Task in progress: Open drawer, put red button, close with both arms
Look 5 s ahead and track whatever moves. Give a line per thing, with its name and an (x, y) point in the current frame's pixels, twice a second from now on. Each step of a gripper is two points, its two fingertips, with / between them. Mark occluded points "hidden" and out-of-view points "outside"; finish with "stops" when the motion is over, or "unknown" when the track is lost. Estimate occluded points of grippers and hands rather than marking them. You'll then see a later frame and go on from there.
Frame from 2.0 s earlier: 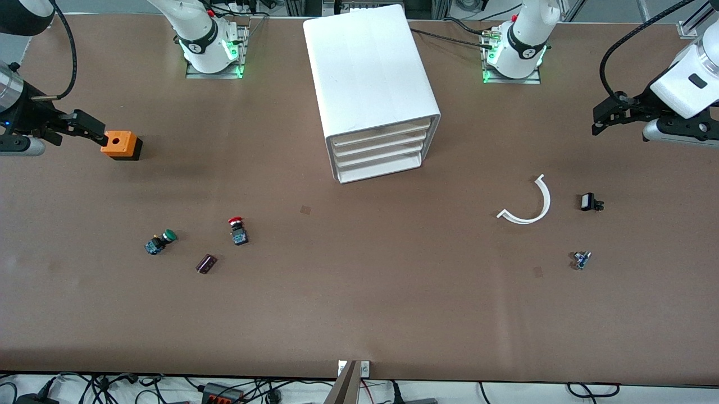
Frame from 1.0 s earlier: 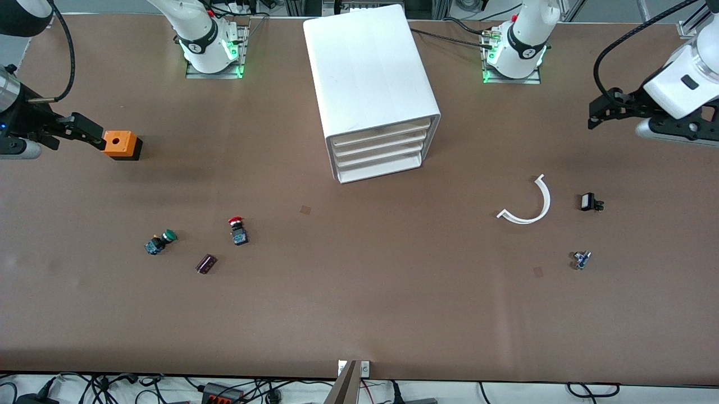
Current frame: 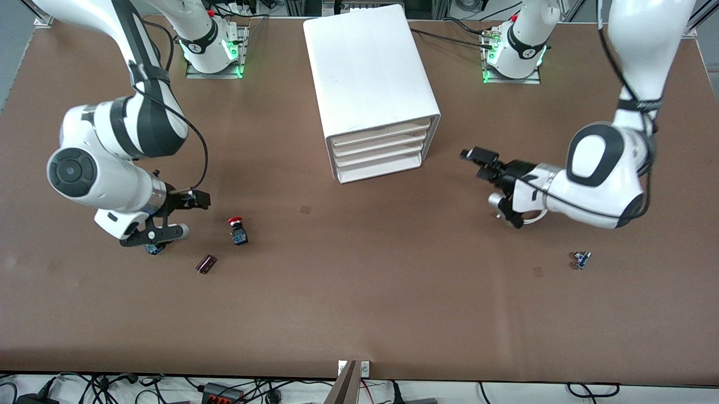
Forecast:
red push button: (238, 230) (238, 230) (238, 230) (238, 230) (238, 230) (244, 240) (296, 247) (362, 205) (382, 180) (384, 175) (384, 173)
white cabinet drawer: (372, 100) (372, 100) (372, 100) (372, 100) (373, 107) (382, 143) stops
robot's left gripper: (460, 155)/(475, 173) (414, 154)/(425, 170) (394, 141)/(405, 157) (391, 140)/(397, 149) (394, 148)/(397, 153) (405, 185)/(409, 192) (445, 178)/(461, 200) (508, 186)/(540, 205) (519, 213)/(551, 229) stops
robot's right gripper: (169, 212)/(204, 206) (212, 239)/(243, 231) (223, 244)/(252, 234) (224, 235)/(252, 225) (232, 231)/(245, 227) (238, 248)/(249, 243) (285, 245)/(297, 238) (349, 203)/(360, 198) (369, 174)/(381, 170) (375, 165)/(386, 161) (374, 172)/(388, 167)

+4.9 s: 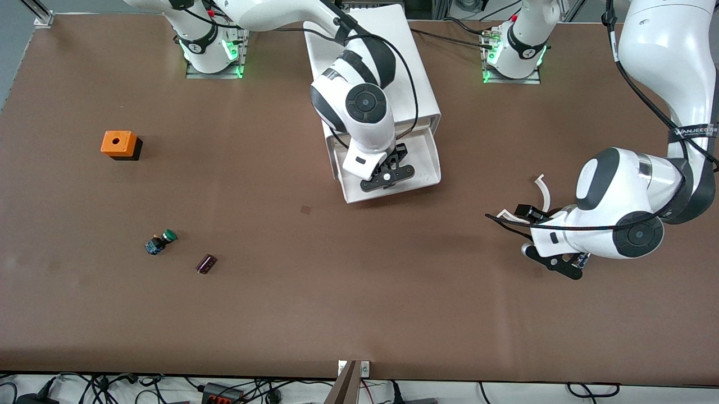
red push button: (384, 173) (384, 173) (384, 173) (384, 173) (384, 173) hidden hidden (375, 136) stops
white cabinet drawer: (382, 143) (382, 143) (382, 143) (382, 143) (382, 141) (373, 104) stops
robot's left gripper: (520, 215)/(552, 230) (519, 215)/(551, 228) (465, 231)/(497, 232) (398, 226)/(429, 219) (380, 198)/(410, 192) (373, 161)/(403, 158) (374, 154)/(404, 151) (407, 180)/(441, 175) (496, 189)/(535, 187) (587, 161)/(631, 166) (604, 145)/(650, 150)
robot's right gripper: (375, 171)/(387, 167) (357, 180)/(391, 174) (268, 202)/(308, 204) (182, 225)/(224, 223) (144, 231)/(187, 228) (79, 215)/(122, 216) (37, 192)/(82, 192) (47, 174)/(91, 174) (55, 153)/(99, 153) stops

